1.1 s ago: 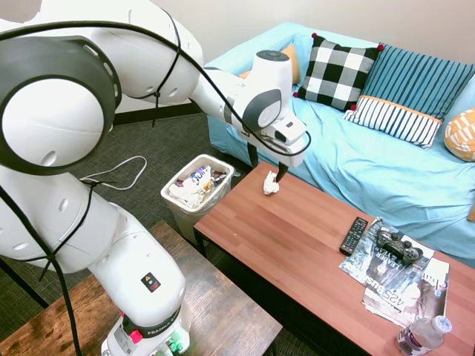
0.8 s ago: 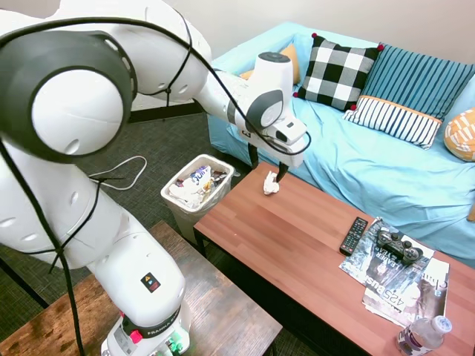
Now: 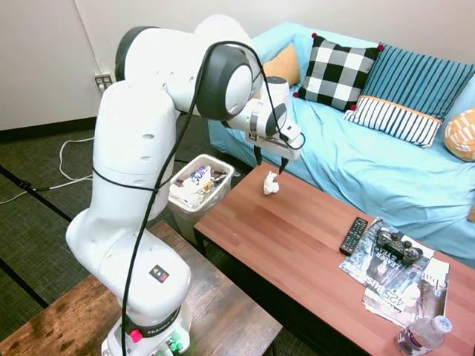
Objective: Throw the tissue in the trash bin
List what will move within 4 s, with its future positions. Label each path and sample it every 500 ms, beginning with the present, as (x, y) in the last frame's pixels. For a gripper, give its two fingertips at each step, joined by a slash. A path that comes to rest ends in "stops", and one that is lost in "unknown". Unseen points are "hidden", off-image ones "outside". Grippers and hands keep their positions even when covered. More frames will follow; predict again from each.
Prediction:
crumpled white tissue: (271, 184) (271, 184) (271, 184) (270, 184) (274, 188) (268, 172) (243, 155) (209, 155) (199, 159)
gripper: (280, 170)/(261, 162) (276, 186)/(259, 179) (280, 188)/(263, 181) (276, 187)/(264, 181) (276, 187)/(271, 185) (277, 177)/(277, 176) (242, 150)/(242, 150) (203, 151)/(203, 151) (195, 159)/(195, 159)

